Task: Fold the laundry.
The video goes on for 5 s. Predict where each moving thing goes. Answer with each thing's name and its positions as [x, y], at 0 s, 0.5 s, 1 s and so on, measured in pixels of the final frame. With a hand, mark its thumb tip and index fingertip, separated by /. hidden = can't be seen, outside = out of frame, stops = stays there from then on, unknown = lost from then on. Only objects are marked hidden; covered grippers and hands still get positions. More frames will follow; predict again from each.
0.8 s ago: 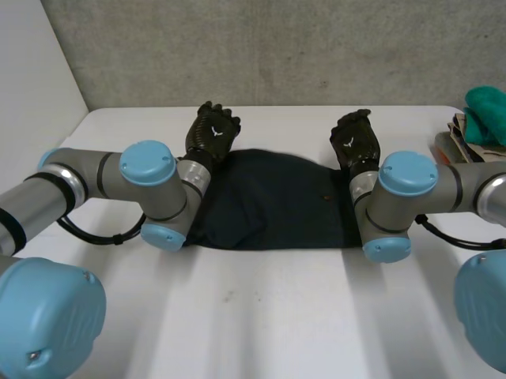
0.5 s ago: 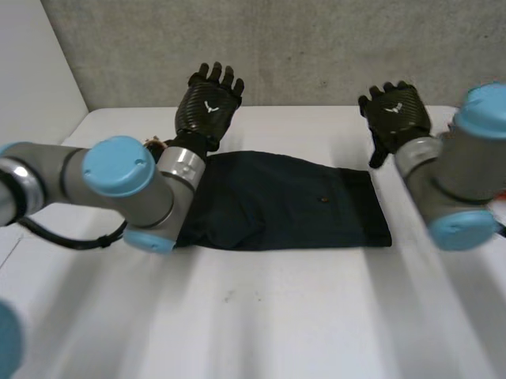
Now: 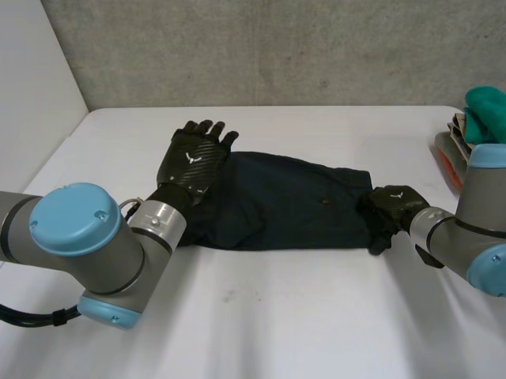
dark navy shorts: [280, 203] [304, 202] [295, 205] [286, 208] [277, 212] [277, 212] [277, 212] [276, 210] [294, 185] [409, 99] [478, 47]
left robot hand: [212, 208]/[235, 134] [207, 195]/[230, 118] [218, 201]/[241, 130] [230, 206]/[252, 142] [241, 212]/[263, 155] [246, 204]/[283, 134] [254, 221]/[313, 136] [252, 218]/[316, 133] [251, 215]/[313, 129] [245, 203]/[307, 114] [242, 196]/[303, 106]
right robot hand: [375, 250]/[361, 202] [431, 201]/[422, 172] [391, 208]/[380, 172] [351, 216]/[337, 171] [311, 223]/[294, 171] [324, 220]/[302, 160] [326, 246]/[306, 178] [302, 247]/[279, 194] [298, 229]/[282, 194] outside outside

